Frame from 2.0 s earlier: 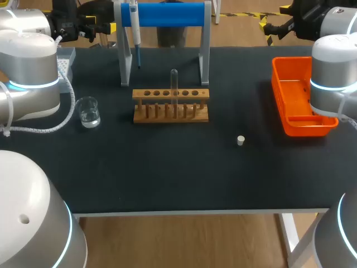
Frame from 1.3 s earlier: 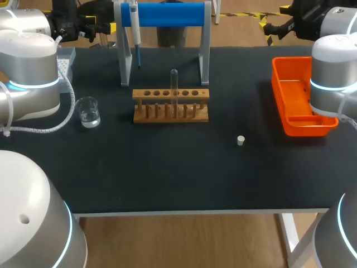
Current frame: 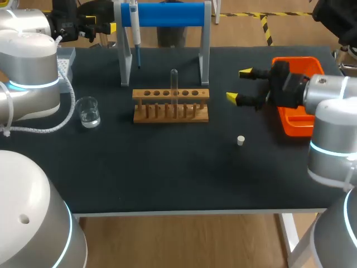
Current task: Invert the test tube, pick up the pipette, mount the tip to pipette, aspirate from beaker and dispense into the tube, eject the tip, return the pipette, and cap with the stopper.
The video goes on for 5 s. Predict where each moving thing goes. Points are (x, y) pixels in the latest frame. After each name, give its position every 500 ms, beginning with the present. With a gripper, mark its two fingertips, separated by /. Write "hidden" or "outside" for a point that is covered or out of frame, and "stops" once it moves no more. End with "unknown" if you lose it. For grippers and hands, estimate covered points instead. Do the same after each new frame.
robot's left gripper: (96, 19)/(115, 25) (96, 19)/(115, 25) (102, 25)/(120, 32) (118, 59)/(135, 75) (125, 80)/(142, 98) (126, 82)/(143, 101) stops
robot's right gripper: (225, 94)/(237, 75) (223, 98)/(235, 79) (223, 99)/(235, 79) (223, 99)/(235, 80) (223, 99)/(235, 79) (223, 99)/(235, 79) (216, 97)/(226, 77) (205, 88)/(207, 68) (194, 86)/(192, 68) (183, 89)/(179, 70) (173, 89)/(170, 71)

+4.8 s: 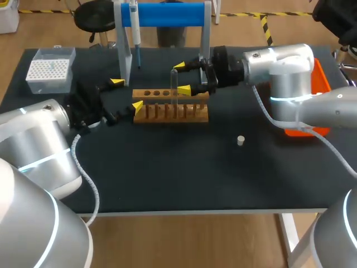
clear glass test tube: (175, 91) (175, 91) (175, 91) (175, 91) (175, 89) (175, 87) (175, 83) (176, 79) (179, 76) (181, 76) (183, 75)
robot's right gripper: (176, 89)/(172, 71) (171, 89)/(168, 71) (168, 88)/(166, 73) (166, 86)/(165, 77) (166, 83)/(165, 79) (166, 80)/(165, 76) (166, 75)/(166, 70) (168, 68)/(167, 64) (170, 65)/(170, 60) (174, 65)/(174, 60) (174, 64)/(174, 60)

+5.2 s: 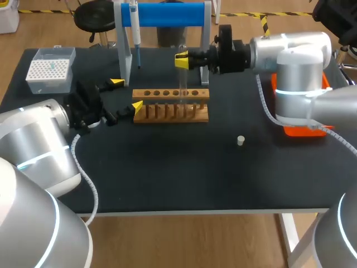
clear glass test tube: (183, 75) (191, 79) (196, 86) (198, 90) stops
robot's left gripper: (125, 83)/(141, 101) (125, 83)/(141, 101) (125, 83)/(141, 101) (125, 83)/(141, 101) (125, 83)/(141, 101) (125, 83)/(141, 101) (125, 83)/(141, 101) (125, 83)/(141, 101) (125, 83)/(141, 101) (129, 77)/(144, 98) (134, 70)/(145, 100)
robot's right gripper: (173, 62)/(173, 59) (181, 57)/(181, 58) (186, 65)/(186, 68) (187, 70)/(187, 75) stops

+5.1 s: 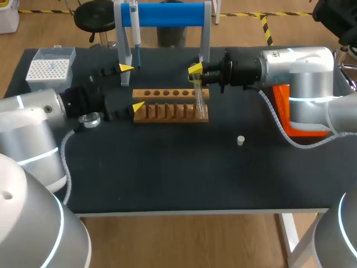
robot's left gripper: (134, 70)/(143, 101) (137, 74)/(143, 102) (162, 81)/(160, 102) (174, 83)/(173, 105) (193, 86)/(190, 108) (204, 90)/(201, 108) (209, 94)/(207, 105) (210, 97)/(209, 102) stops
robot's right gripper: (187, 72)/(187, 77) (187, 72)/(187, 77) (187, 72)/(187, 77) (187, 72)/(187, 77) (187, 72)/(187, 77) (187, 72)/(187, 77) (187, 72)/(187, 77) (187, 71)/(186, 77) (187, 68)/(186, 80) (187, 62)/(186, 85) (215, 66)/(214, 78)

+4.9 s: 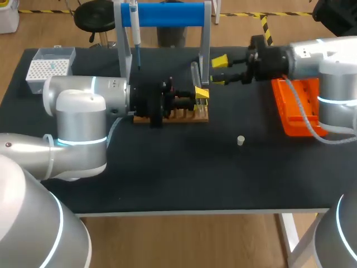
clear glass test tube: (198, 90) (198, 90) (197, 89) (191, 85) (185, 81) (181, 76) (180, 70) (179, 68) (182, 64) stops
robot's left gripper: (209, 98)/(208, 103) (209, 98)/(208, 103) (208, 96)/(207, 102) (199, 79)/(199, 86) (198, 75)/(198, 83) (191, 63)/(191, 70) (191, 58)/(191, 64) (188, 56)/(188, 61) (191, 51)/(192, 55) stops
robot's right gripper: (209, 64)/(208, 78) (224, 75)/(224, 75) (218, 90)/(221, 75) (217, 101)/(220, 75) (211, 107)/(215, 81) (209, 109)/(214, 85) (208, 110)/(215, 87) (207, 110)/(214, 87) (207, 110)/(214, 87) (209, 109)/(216, 87) (200, 106)/(209, 84)

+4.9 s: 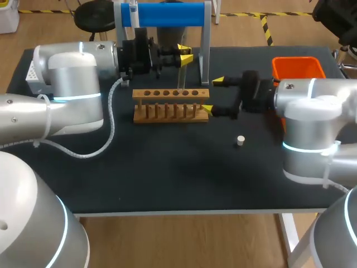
robot's left gripper: (192, 51)/(193, 55) (192, 51)/(193, 55) (192, 51)/(193, 55) (192, 51)/(193, 55) (192, 51)/(193, 55) (192, 51)/(193, 55) (192, 51)/(193, 55) (192, 51)/(193, 55) (189, 46)/(190, 50) (189, 42)/(191, 46) (186, 45)/(187, 49)
robot's right gripper: (202, 106)/(211, 84) (194, 108)/(204, 87) (193, 111)/(203, 90) (192, 113)/(201, 92) stops

